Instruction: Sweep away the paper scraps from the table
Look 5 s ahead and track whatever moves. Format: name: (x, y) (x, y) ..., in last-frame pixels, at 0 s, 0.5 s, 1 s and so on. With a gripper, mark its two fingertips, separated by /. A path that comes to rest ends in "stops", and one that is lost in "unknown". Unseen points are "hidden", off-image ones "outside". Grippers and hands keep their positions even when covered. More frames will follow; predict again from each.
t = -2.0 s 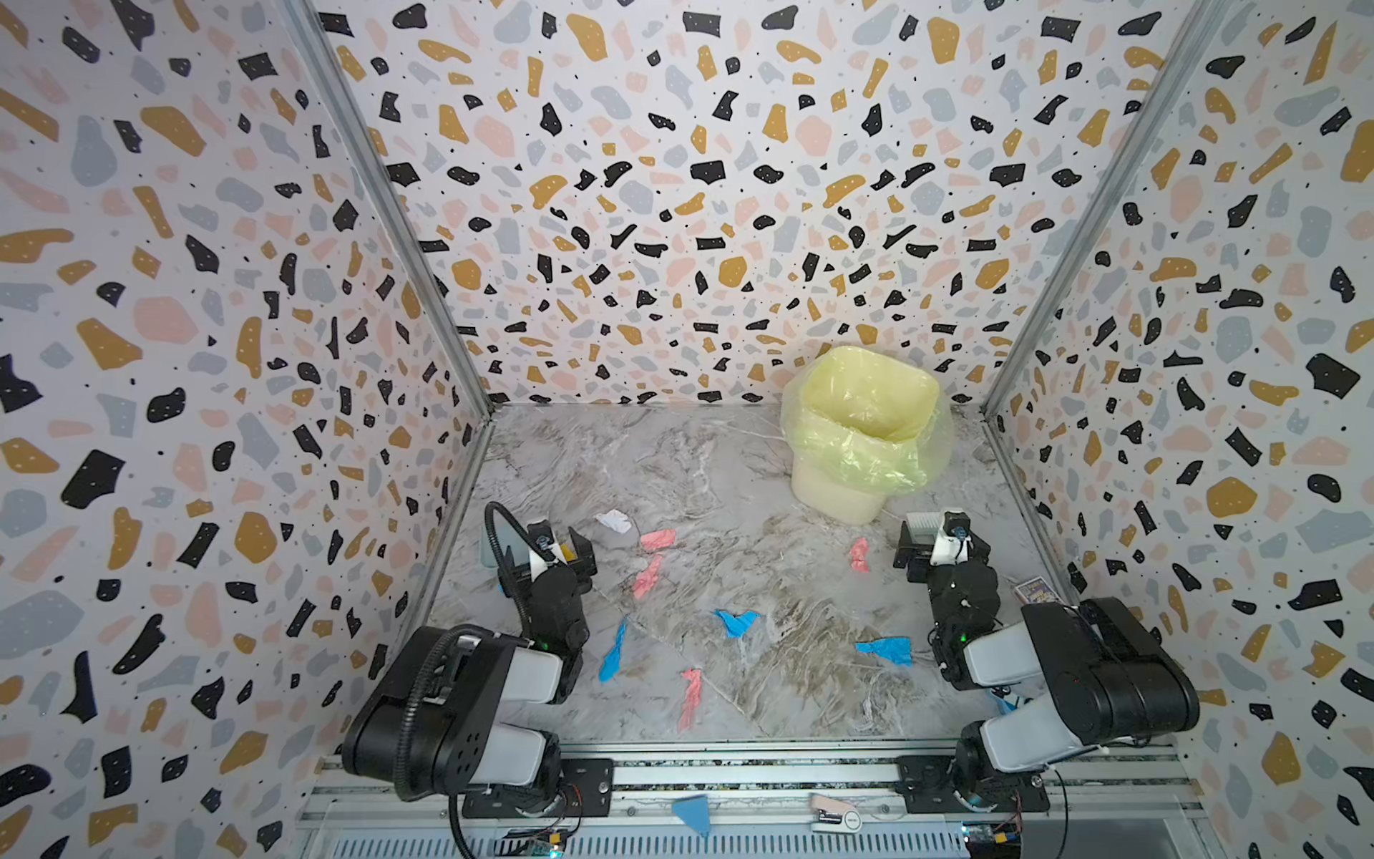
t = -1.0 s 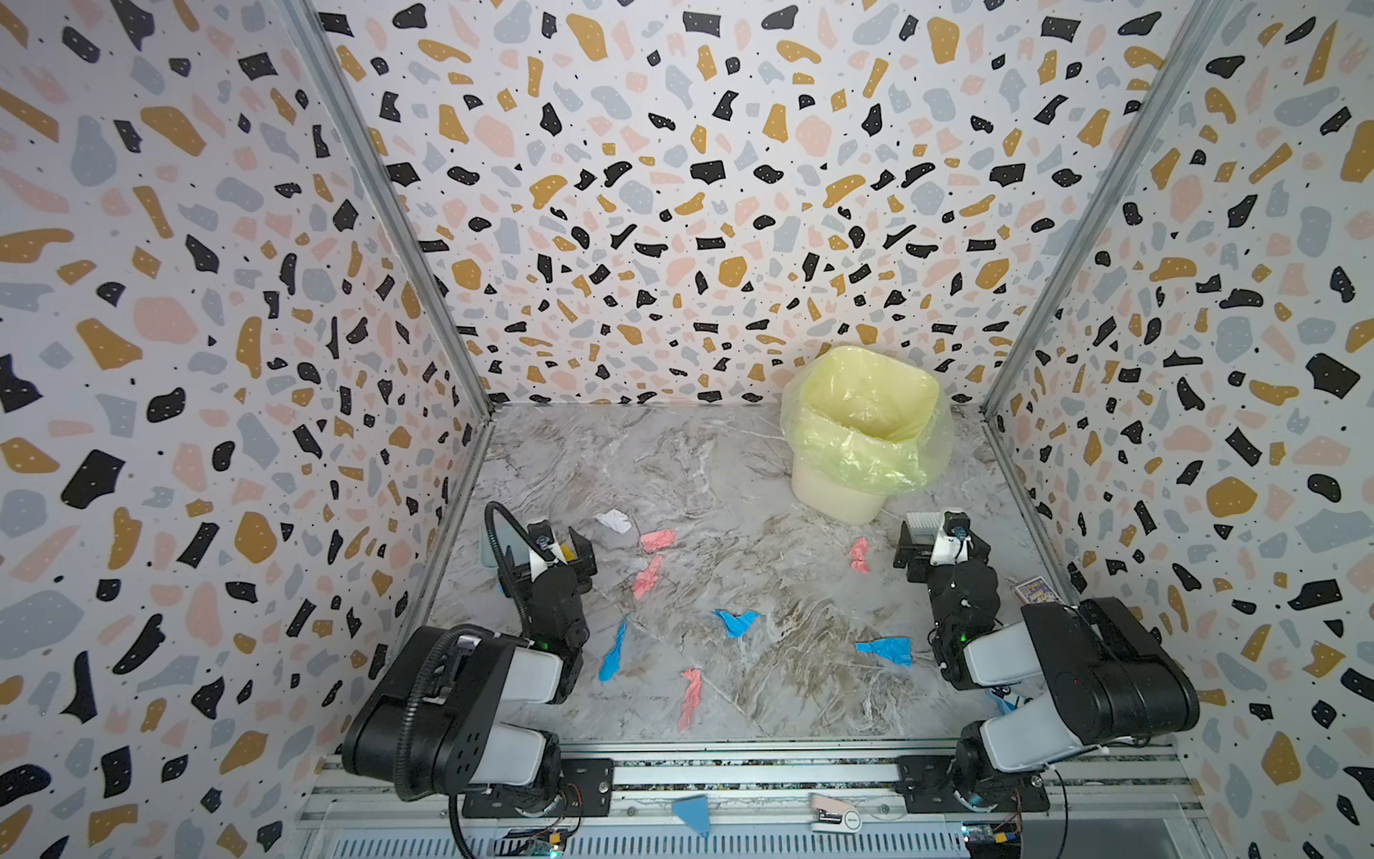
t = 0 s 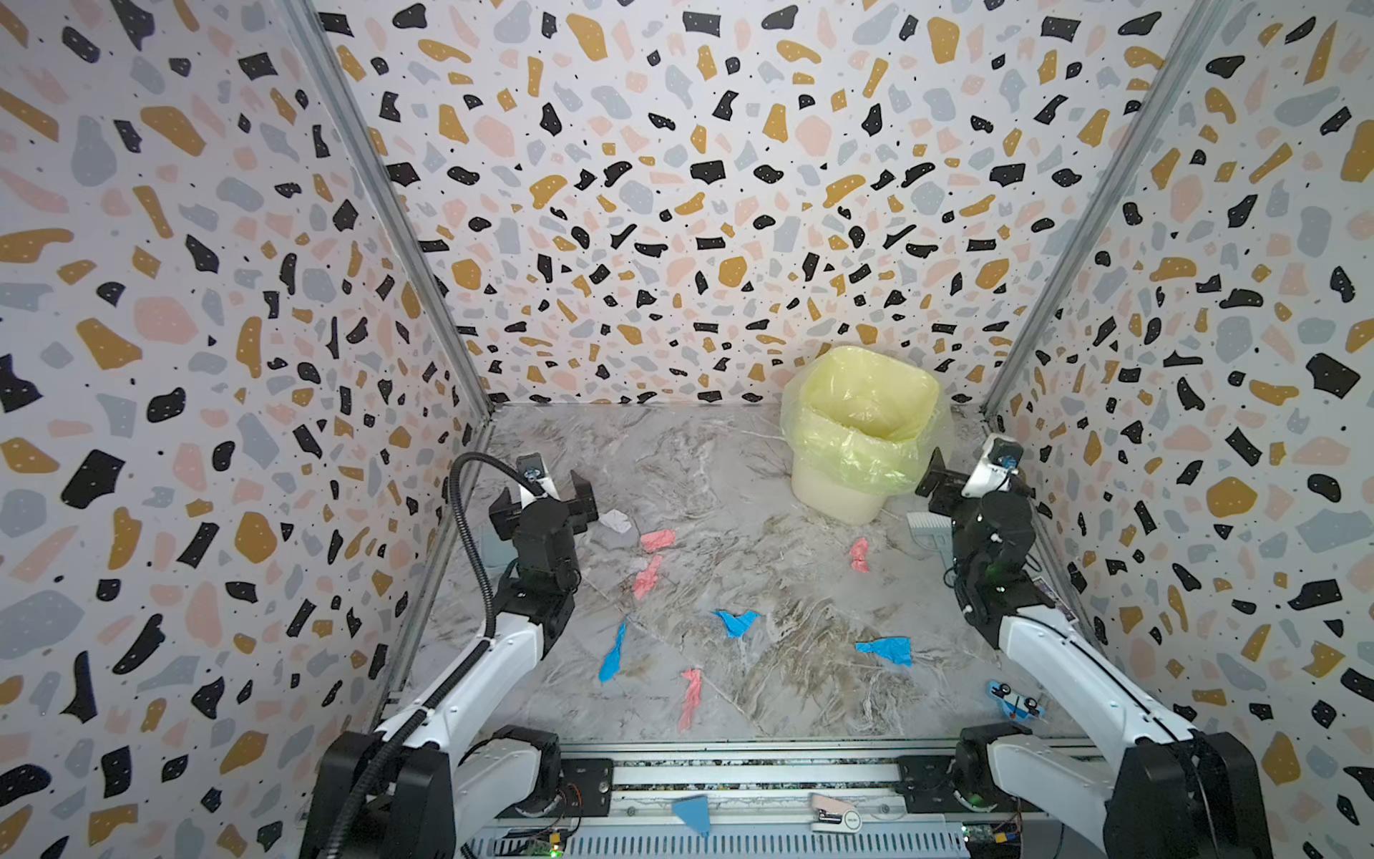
bin with yellow liner: (865, 434) (865, 434) (865, 434) (865, 434) (864, 434) (858, 435) (842, 439) (811, 450) (769, 463) (738, 473) (737, 475)
robot's left gripper: (508, 491)/(570, 476) (534, 492)/(593, 481) (541, 494)/(599, 483) (545, 496)/(602, 486) (547, 499)/(603, 489) (547, 502)/(604, 493) (549, 503)/(606, 495) stops
robot's right gripper: (945, 452)/(1003, 470) (955, 394)/(1001, 415) (946, 375)/(980, 394) (928, 371)/(956, 386) (914, 374)/(938, 385) (899, 385)/(919, 392) (878, 392)/(898, 395) (844, 401)/(862, 402) (799, 410)/(817, 412) (765, 418)/(785, 420) (767, 415)/(792, 419)

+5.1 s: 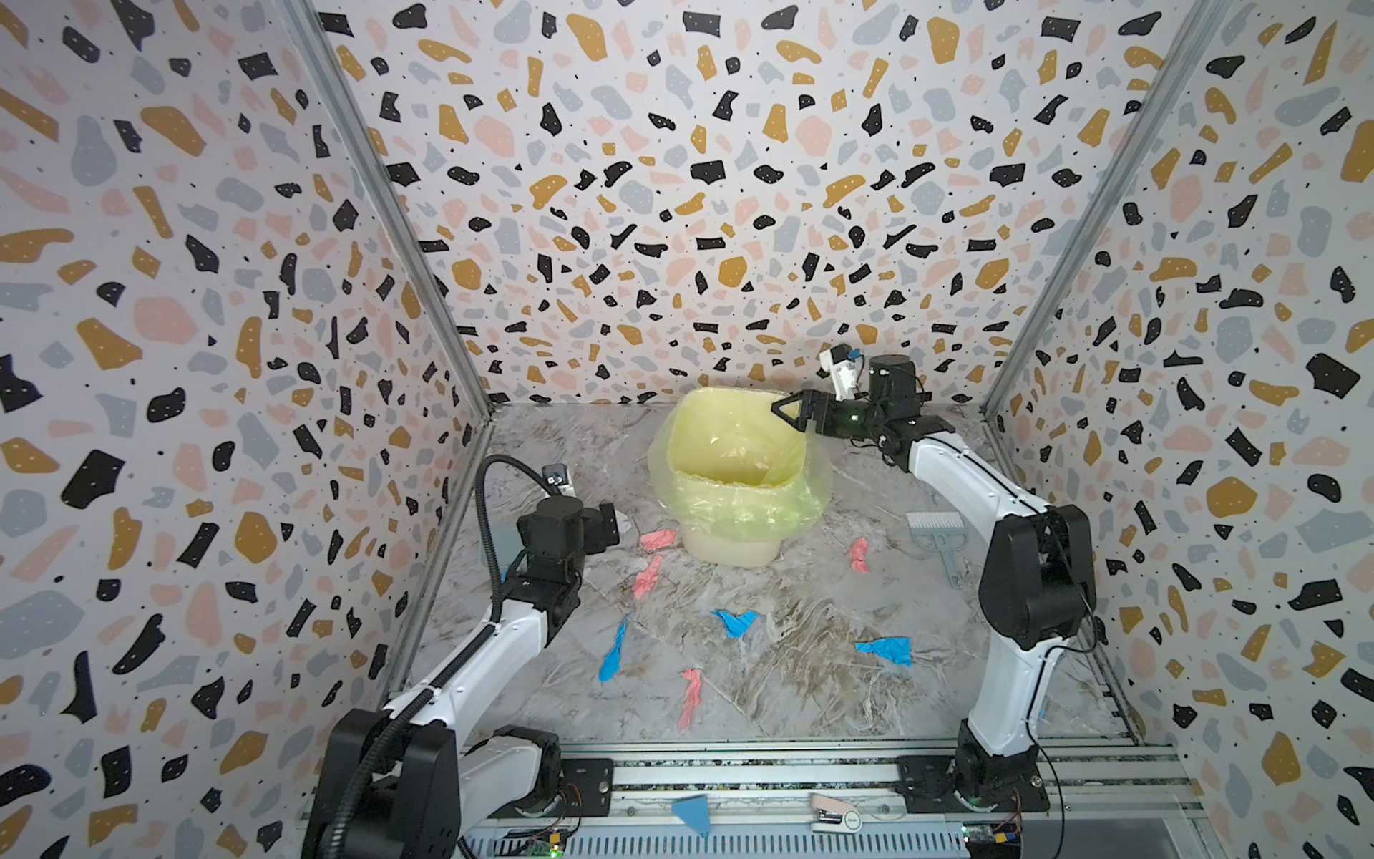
pale blue hand brush: (938, 543) (938, 543) (938, 543) (939, 542) (940, 541) (940, 539) (940, 538) (940, 536) (942, 508) (898, 428) (806, 390)
robot's left gripper: (546, 513)/(603, 505) (543, 515)/(601, 507) (558, 523)/(616, 517) (568, 540)/(624, 533) (570, 546)/(627, 539) (571, 547)/(627, 539) (574, 549)/(629, 542) (574, 551)/(630, 544) (577, 548)/(633, 542) (582, 485)/(640, 479) (658, 423)/(707, 427)
robot's right gripper: (777, 405)/(803, 410) (825, 385)/(854, 392) (907, 464)/(952, 483) (935, 537)/(977, 563) (927, 548)/(964, 570) (908, 555)/(943, 572) (922, 552)/(940, 560) (930, 552)/(937, 555) (933, 535)/(940, 538) (903, 457)/(911, 459) (815, 401)/(824, 401)

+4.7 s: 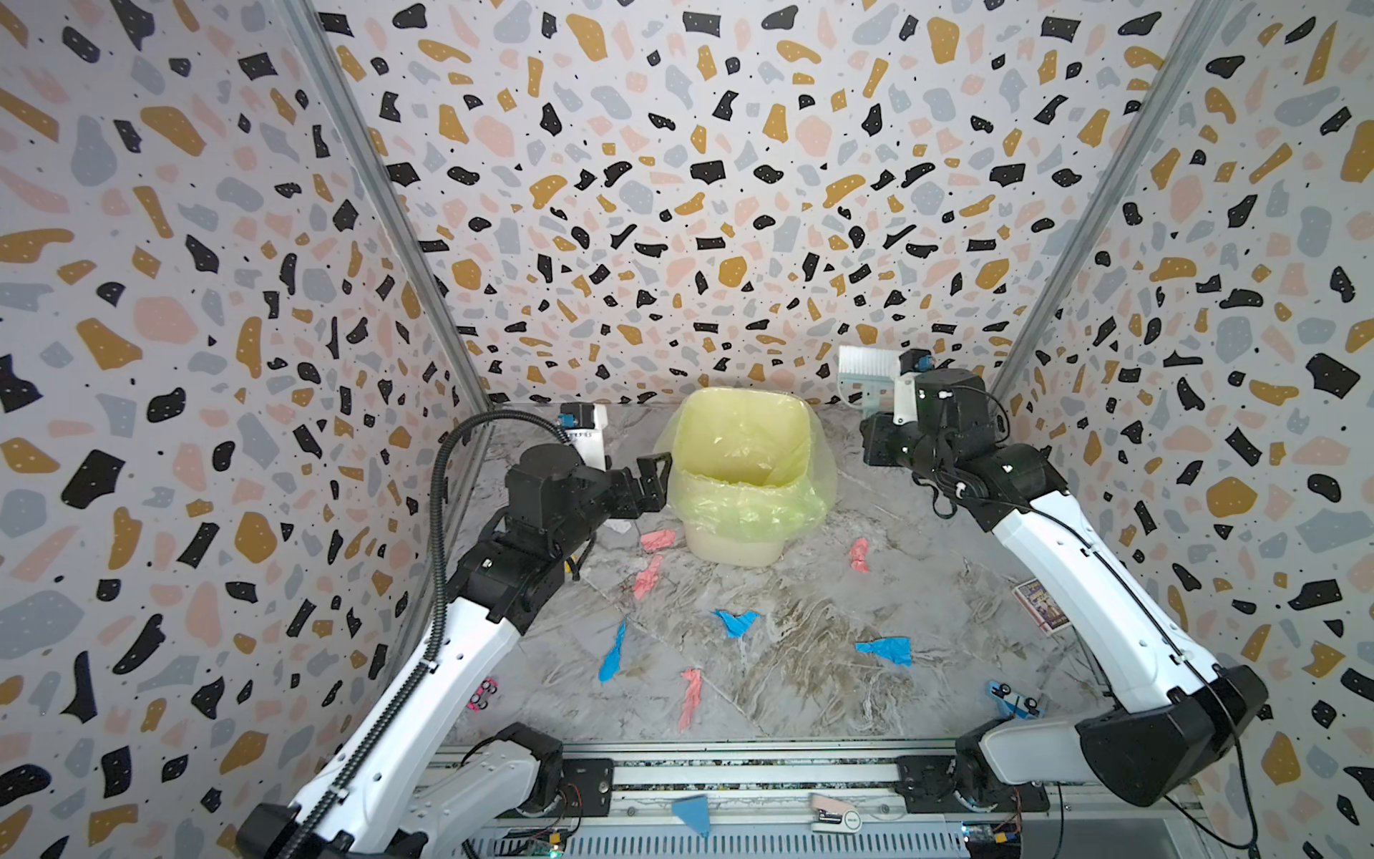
pale blue hand brush: (867, 393) (765, 388) (725, 393) (704, 394) (706, 374) (718, 359) (721, 359) (723, 359) (724, 359) (735, 353) (803, 342)
robot's left gripper: (611, 461)/(668, 459) (679, 414)/(720, 419) (699, 413)/(721, 412) (706, 401)/(709, 401) (689, 366)/(690, 366) (717, 368)/(718, 367) (718, 365)/(719, 364) (719, 365)/(720, 364) (721, 365)/(722, 364) (718, 372)/(726, 366) (631, 412)/(672, 389)
robot's right gripper: (869, 425)/(878, 426) (778, 415)/(787, 413) (737, 447)/(746, 442) (735, 451)/(772, 433) (800, 437)/(810, 428) (786, 435)/(781, 425) (794, 421)/(790, 415) (793, 420)/(790, 416) (790, 418)/(789, 417) (796, 415)/(795, 414) (856, 400)/(856, 400)

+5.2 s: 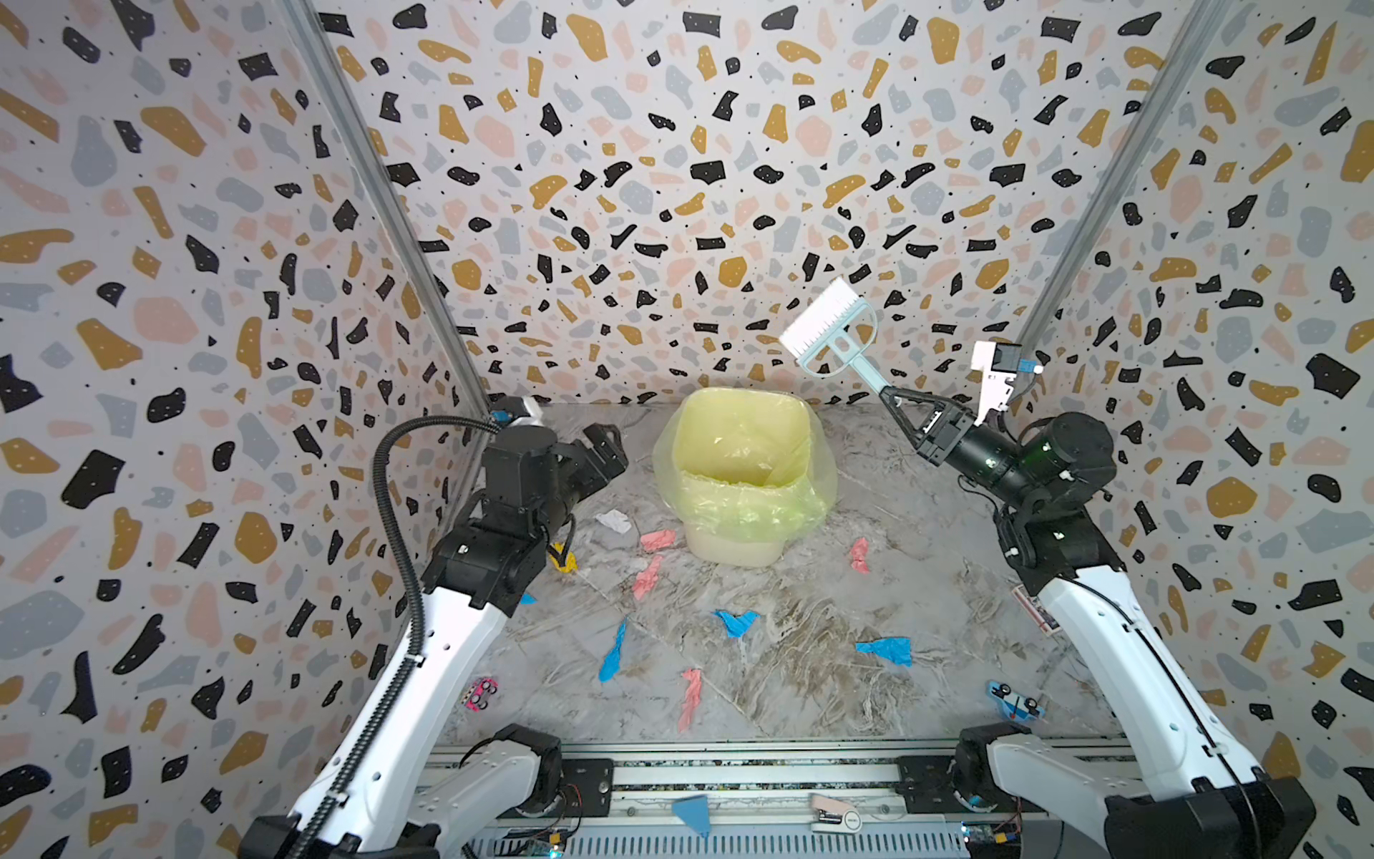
pale blue hand brush: (837, 339) (872, 354) (877, 363) (882, 371) stops
robot's left gripper: (565, 460)/(616, 429) (480, 586)/(526, 543) (489, 601)/(536, 564) (503, 600)/(549, 568) (512, 597)/(557, 566) (523, 592)/(566, 564) (526, 593)/(565, 568) (526, 588)/(549, 571) stops
robot's right gripper: (888, 398)/(889, 398) (920, 409)/(922, 410) (932, 423)/(933, 423) (936, 433)/(937, 433) stops

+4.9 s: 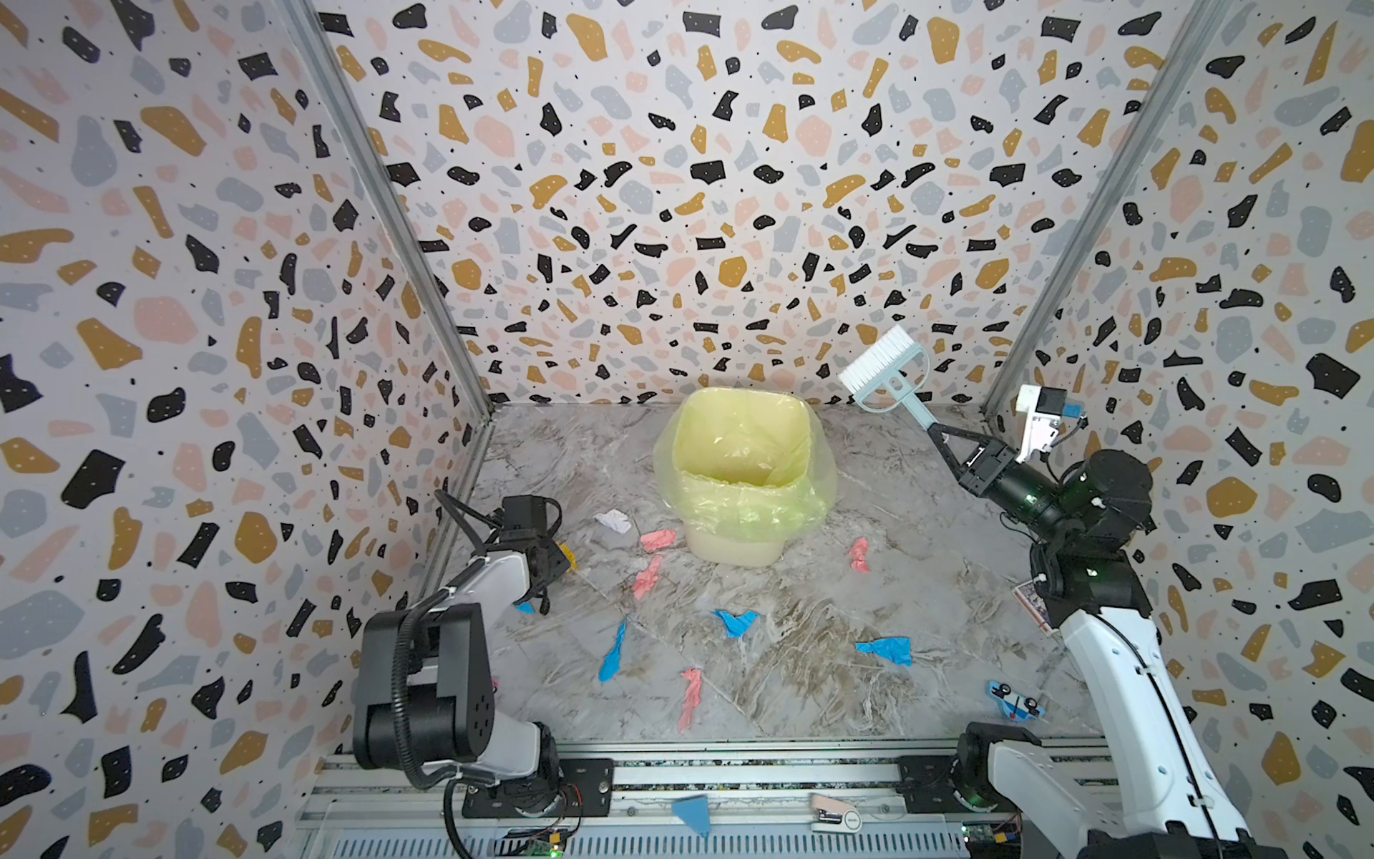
pale blue hand brush: (887, 378) (887, 378) (887, 378) (887, 380) (886, 381) (887, 392) (901, 422) (921, 474) (935, 537) (950, 582) (951, 606)
pale blue dustpan: (511, 554) (511, 554) (511, 554) (511, 554) (509, 549) (516, 530) (592, 536) (667, 589) (726, 635) (771, 657) (803, 664)
robot's left gripper: (530, 581)/(548, 568) (532, 587)/(549, 575) (532, 586)/(547, 575) (534, 583)/(544, 576) (530, 578)/(539, 571) (528, 550)/(538, 544) (583, 574)/(595, 571) (633, 641)/(645, 643) (675, 692)/(686, 699) (719, 681)/(729, 691) (748, 677)/(756, 688)
robot's right gripper: (936, 433)/(937, 434) (936, 433)/(937, 434) (936, 434)/(937, 434) (935, 434)/(936, 435) (935, 436)/(936, 436) (930, 443)/(931, 443) (937, 457)/(940, 458) (953, 501)/(957, 502) (953, 558)/(957, 559) (963, 594)/(967, 595) (954, 609)/(959, 610)

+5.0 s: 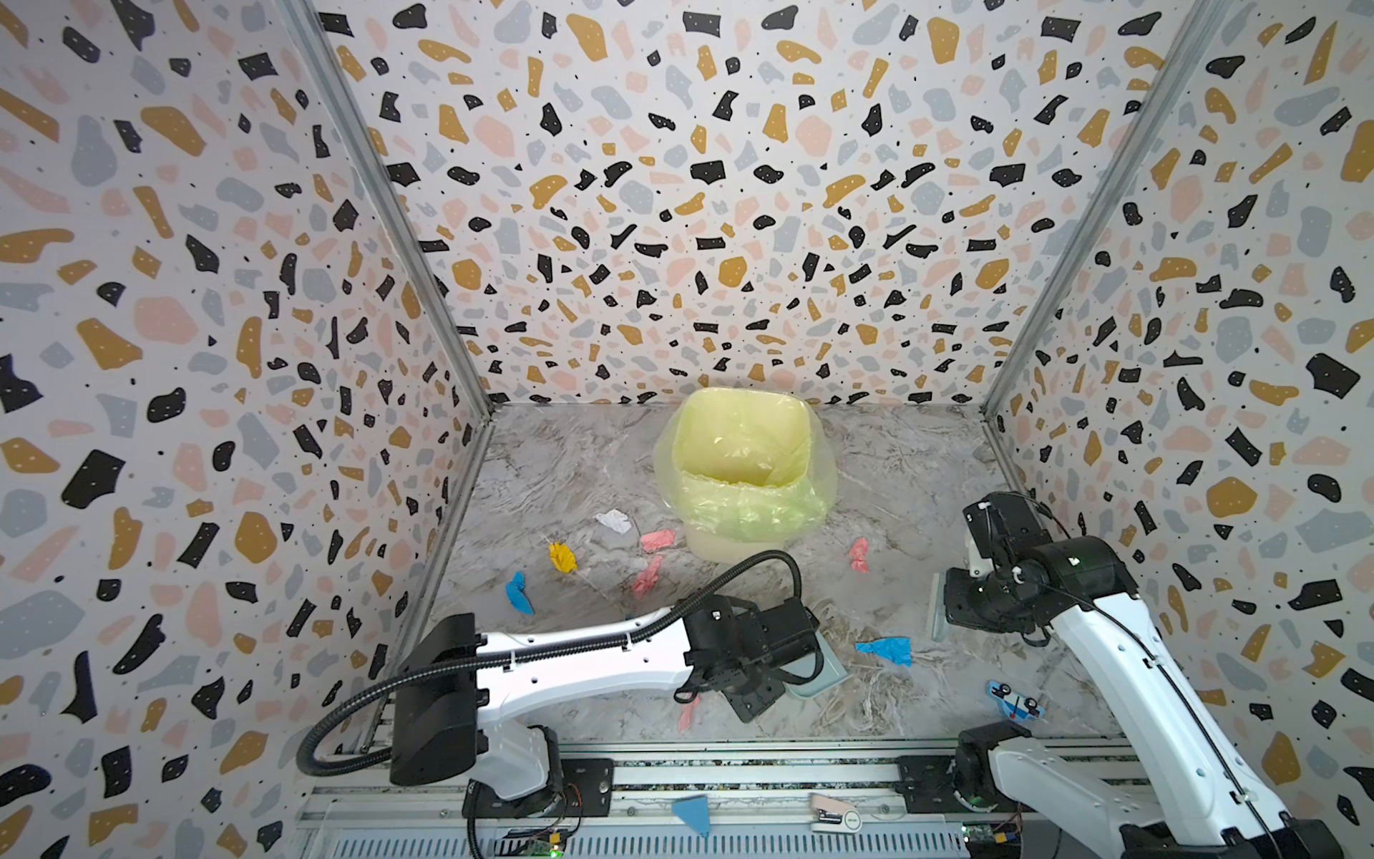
pale blue hand brush: (951, 606) (936, 623) (917, 628) (915, 622) (915, 620) (896, 627) (862, 627) (868, 610) (887, 583) (896, 567) (901, 553)
pale blue dustpan: (803, 664) (803, 674) (805, 673) (806, 671) (806, 672) (803, 669) (803, 668) (803, 668) (813, 644) (817, 604) (818, 562)
blue paper scrap: (885, 649) (885, 649) (868, 650) (863, 651) (863, 651) (854, 652) (814, 655) (805, 657) (814, 630) (816, 592) (816, 552)
robot's left gripper: (748, 677)/(756, 688) (752, 682)/(759, 693) (755, 680)/(761, 691) (758, 677)/(764, 687) (755, 677)/(761, 687) (755, 673)/(761, 684) (754, 674)/(759, 684) (753, 674)/(759, 684) (760, 657)/(766, 667) (767, 641)/(775, 652) (773, 607)/(782, 617)
robot's right gripper: (954, 609)/(959, 610) (939, 625)/(943, 626) (917, 633)/(922, 633) (922, 624)/(926, 624) (916, 622)/(920, 622) (902, 626)/(906, 626) (866, 630)/(870, 629) (877, 611)/(881, 611) (902, 590)/(906, 591) (918, 572)/(922, 572) (925, 565)/(929, 566)

